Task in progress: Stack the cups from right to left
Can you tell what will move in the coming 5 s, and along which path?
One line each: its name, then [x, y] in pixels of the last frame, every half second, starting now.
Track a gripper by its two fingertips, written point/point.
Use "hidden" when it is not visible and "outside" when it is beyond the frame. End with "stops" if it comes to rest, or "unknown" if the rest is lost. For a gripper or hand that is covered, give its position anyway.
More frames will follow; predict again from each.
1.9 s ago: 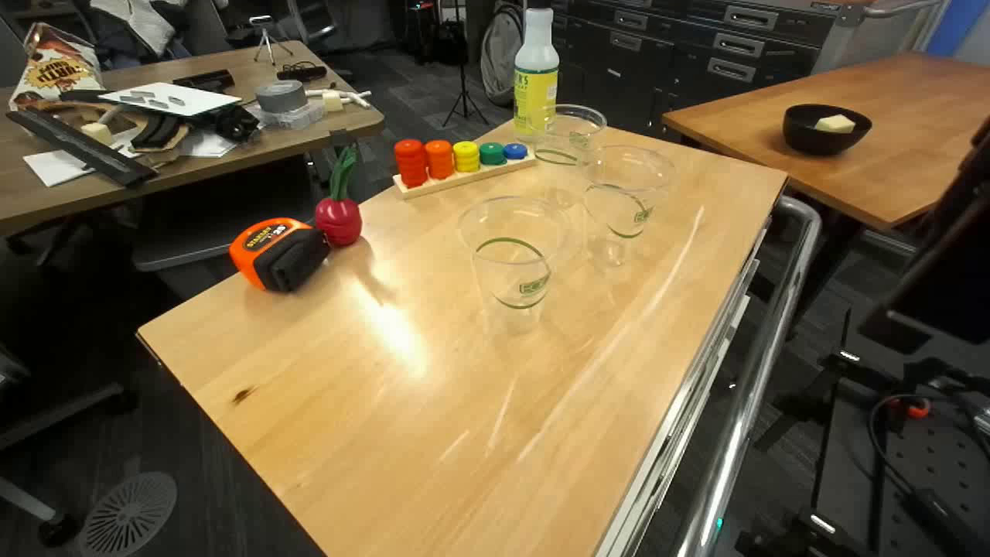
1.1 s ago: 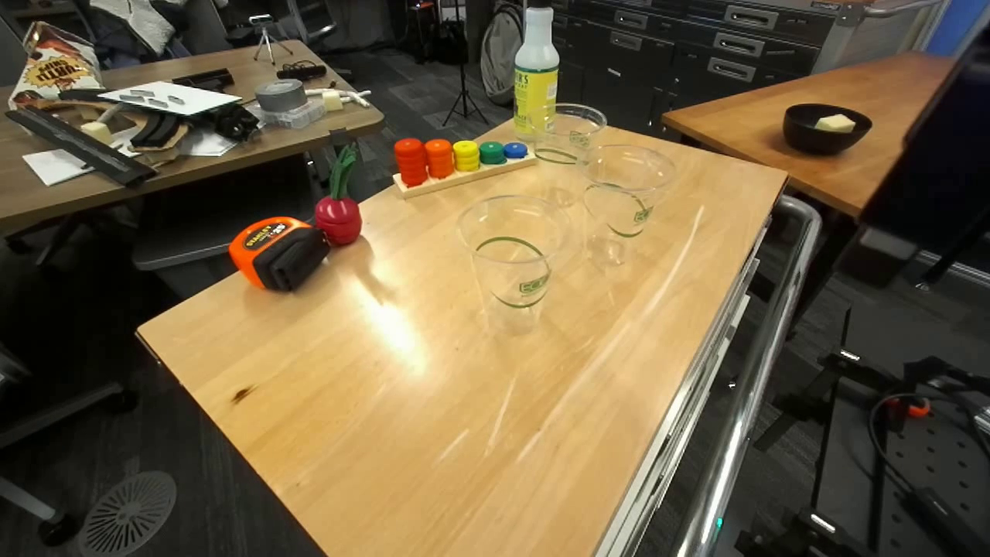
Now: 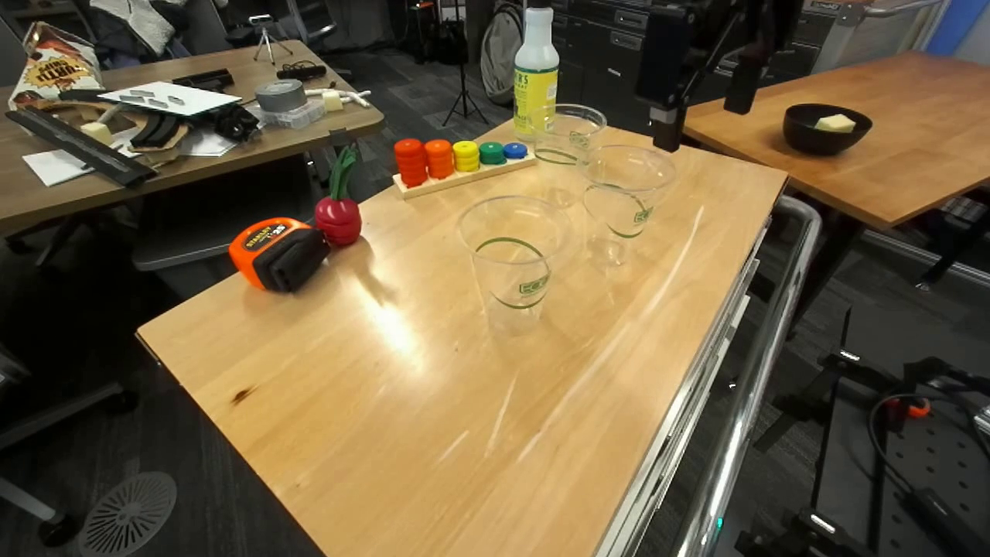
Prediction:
clear plastic cup: [623, 203] [623, 203] [623, 203] [613, 206] [601, 150] [589, 91] [577, 31] [544, 28] [548, 51] [549, 64] [568, 105]
gripper: [733, 113]/[669, 148] [707, 129]/[648, 166] [683, 160]/[644, 179] [650, 182]/[644, 184] [650, 182]/[645, 183] [678, 104]/[672, 105] outside [589, 0]/outside [591, 28]/[587, 27] [589, 41]/[585, 40] [608, 85]/[603, 85]

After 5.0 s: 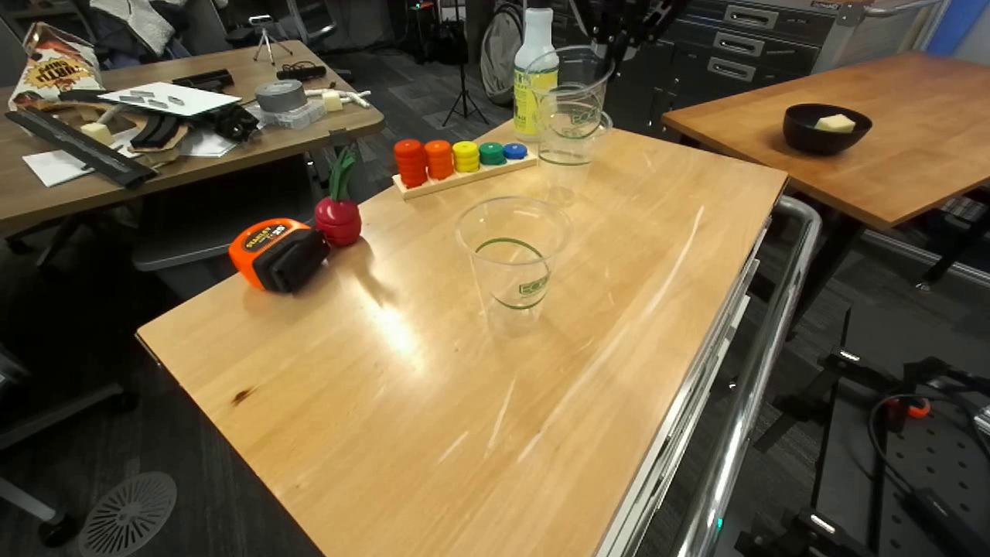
clear plastic cup: [568, 105] [582, 146] [588, 149] [587, 149] [589, 150] [590, 150] [586, 148] [578, 126] [550, 45] [520, 40] [515, 113]
clear plastic cup: [571, 153] [582, 156] [586, 155] [587, 155] [587, 156] [589, 156] [586, 154] [578, 133] [550, 54] [520, 51] [515, 125]
gripper: [608, 85]/[603, 85] [626, 105]/[601, 105] [657, 85]/[592, 89] [680, 93]/[610, 106] [679, 103]/[610, 116] [655, 133]/[615, 139] [621, 133]/[615, 134] [618, 124]/[613, 124] outside outside [570, 95]/[562, 96]

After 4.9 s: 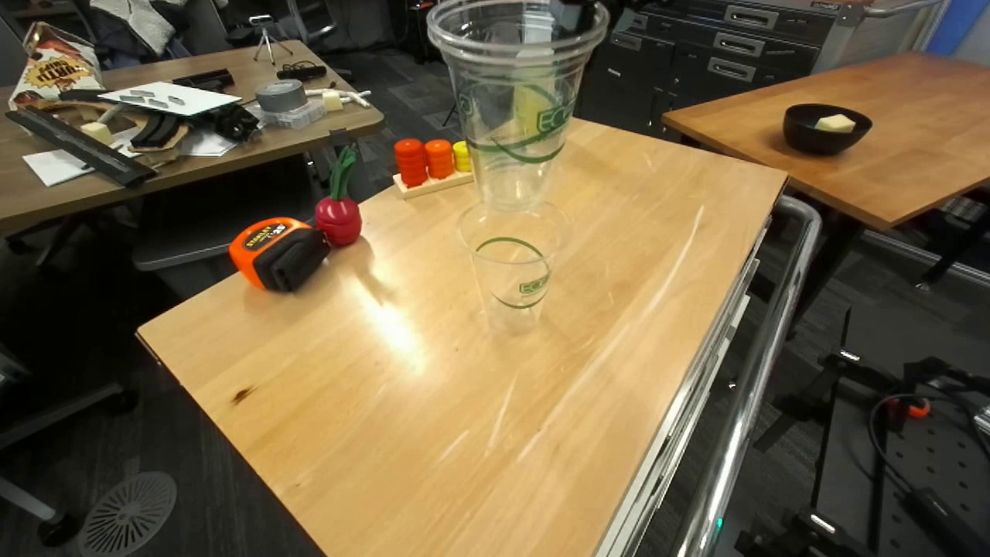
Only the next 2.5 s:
clear plastic cup: [517, 94] [513, 165] [521, 220] [519, 239] [527, 248] [534, 249]
clear plastic cup: [517, 107] [513, 175] [523, 229] [519, 246] [526, 254] [532, 255]
gripper: [577, 70]/[569, 70] [564, 138]/[556, 139] [568, 164]/[551, 168] [598, 145]/[522, 161] [647, 73]/[543, 98] outside

